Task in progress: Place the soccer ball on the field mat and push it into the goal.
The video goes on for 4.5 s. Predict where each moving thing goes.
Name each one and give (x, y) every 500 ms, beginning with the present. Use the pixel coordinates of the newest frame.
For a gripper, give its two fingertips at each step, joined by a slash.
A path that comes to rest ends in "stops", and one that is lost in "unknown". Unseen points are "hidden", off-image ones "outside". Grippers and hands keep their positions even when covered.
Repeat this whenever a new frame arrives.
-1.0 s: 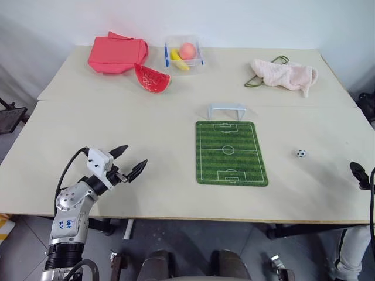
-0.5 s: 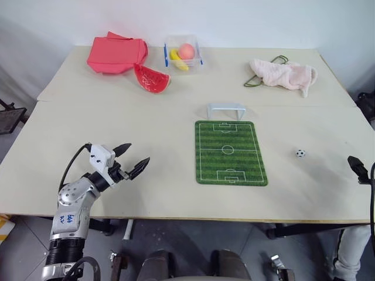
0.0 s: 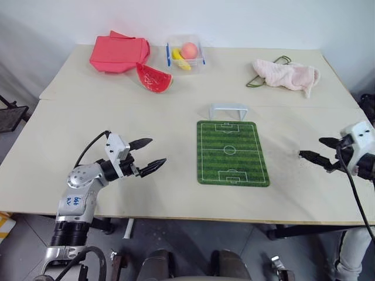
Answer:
small black-and-white soccer ball: (301, 153) (301, 153) (286, 147) (252, 155) (230, 171) (229, 172) (229, 172) (229, 172) (228, 151) (230, 114)
left gripper: (153, 139)/(166, 158) (155, 143)/(168, 162) (161, 146)/(173, 167) (167, 153)/(175, 176) (168, 153)/(176, 177) (167, 154)/(175, 179) (167, 154)/(176, 178) (164, 157)/(172, 182) (155, 156)/(162, 181) (155, 147)/(164, 171)
right gripper: (299, 153)/(319, 139) (284, 159)/(300, 148) (272, 150)/(281, 141) (241, 159)/(244, 151) (222, 176)/(221, 167) (220, 178)/(218, 167) (219, 176)/(217, 160) (223, 179)/(223, 174) (226, 153)/(227, 150) (255, 122)/(255, 120)

